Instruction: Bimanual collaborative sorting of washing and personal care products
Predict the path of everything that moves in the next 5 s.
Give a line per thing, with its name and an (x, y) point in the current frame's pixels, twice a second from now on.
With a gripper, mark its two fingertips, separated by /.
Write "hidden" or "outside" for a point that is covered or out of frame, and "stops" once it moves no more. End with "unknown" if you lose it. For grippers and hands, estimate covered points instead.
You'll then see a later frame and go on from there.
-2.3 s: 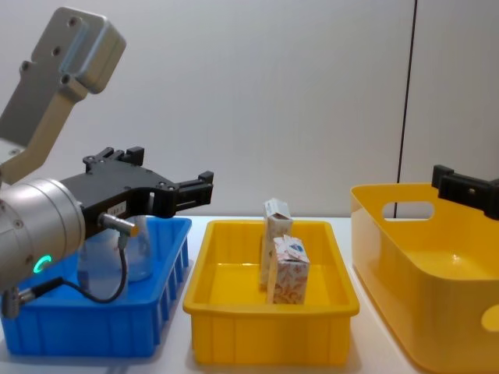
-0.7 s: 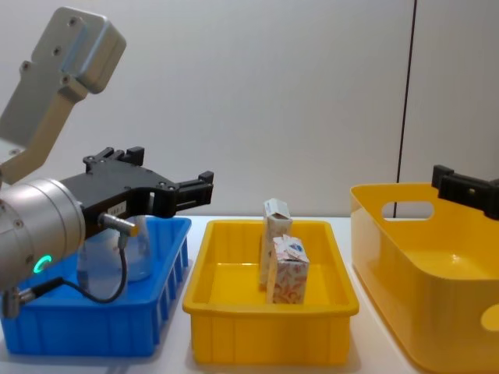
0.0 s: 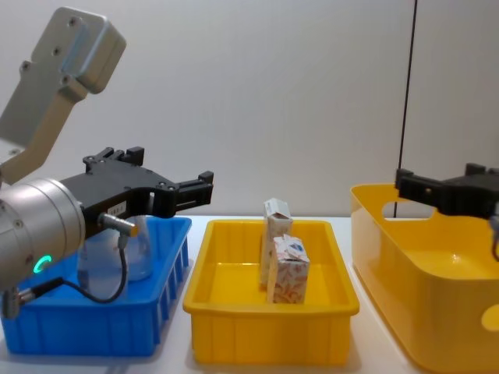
white soap box with orange pattern: (288, 273) (288, 273) (288, 273) (288, 273) (288, 273) (286, 274) (276, 274) (273, 267) (285, 237) (298, 181) (346, 135)
right gripper: (401, 178)/(472, 172) (352, 181)/(420, 178) (310, 192)/(376, 192) (289, 213)/(352, 210) (267, 234)/(329, 229) (247, 251)/(307, 245) (238, 256)/(292, 249) (252, 249)/(288, 242) (264, 211)/(300, 205) (276, 158)/(313, 155) (324, 117)/(362, 115)

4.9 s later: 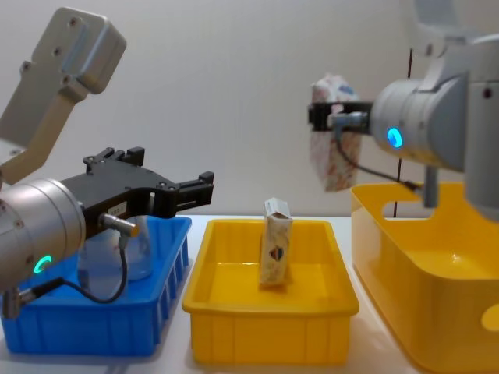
white soap box with orange pattern: (335, 133) (389, 144) (435, 165) (456, 228) (477, 291) (485, 316) stops
left gripper: (138, 155)/(208, 182) (138, 155)/(208, 182) (138, 155)/(208, 182) (138, 155)/(208, 182) (138, 155)/(208, 182) (138, 155)/(208, 182) (132, 156)/(203, 181) (105, 154)/(179, 175) (71, 156)/(147, 173) (55, 181)/(132, 191) (59, 210)/(132, 214)
right gripper: (313, 115)/(351, 113) (368, 126)/(405, 123) (411, 137)/(452, 134) (414, 152)/(469, 147) (418, 166)/(485, 161) (416, 163)/(490, 154) (414, 155)/(488, 142) (413, 152)/(487, 138) stops

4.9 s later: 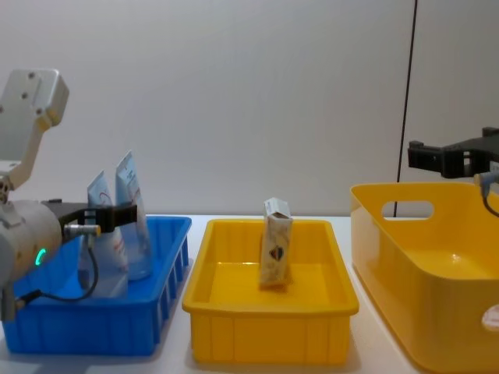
light blue and white tube with red logo: (103, 245) (103, 245) (104, 243) (103, 233) (101, 198) (121, 156) (183, 128) (244, 99) (278, 86) (293, 83) (303, 82)
left gripper: (56, 206)/(131, 211) (72, 224)/(134, 226) (91, 228)/(129, 230) (96, 216)/(124, 217) (90, 175)/(120, 175) (109, 133)/(136, 132) (173, 102)/(199, 103) (236, 72)/(261, 73) (271, 58)/(297, 59) (288, 54)/(314, 54) (300, 51)/(325, 51)
right gripper: (412, 151)/(487, 137) (412, 151)/(487, 137) (412, 151)/(487, 137) (412, 151)/(487, 137) (412, 151)/(487, 137) (412, 151)/(487, 137) (412, 151)/(487, 137) (412, 151)/(487, 137) (397, 149)/(470, 132) (372, 145)/(442, 124) (349, 138)/(415, 114)

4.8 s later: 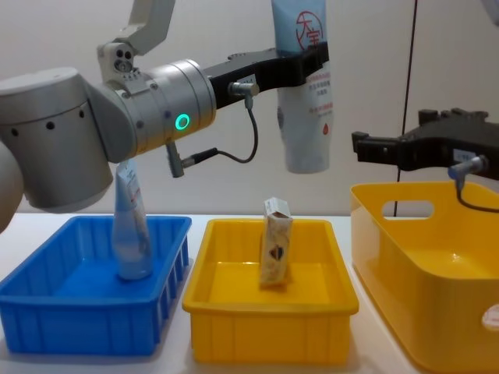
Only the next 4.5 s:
light blue and white tube with red logo: (302, 82) (305, 83) (306, 83) (305, 84) (308, 86) (317, 86) (367, 81) (444, 91) (460, 252) (430, 259)
left gripper: (299, 51)/(324, 51) (301, 51)/(326, 51) (302, 51)/(327, 51) (302, 51)/(327, 51) (301, 51)/(329, 51) (296, 50)/(338, 51) (285, 50)/(346, 51) stops
right gripper: (357, 143)/(425, 119) (337, 130)/(401, 105) (320, 122)/(381, 101) (302, 122)/(353, 108) (297, 121)/(328, 115) (306, 119)/(324, 115) (354, 114)/(373, 111) (429, 119)/(450, 116) (480, 140)/(497, 134) (496, 149)/(497, 143)

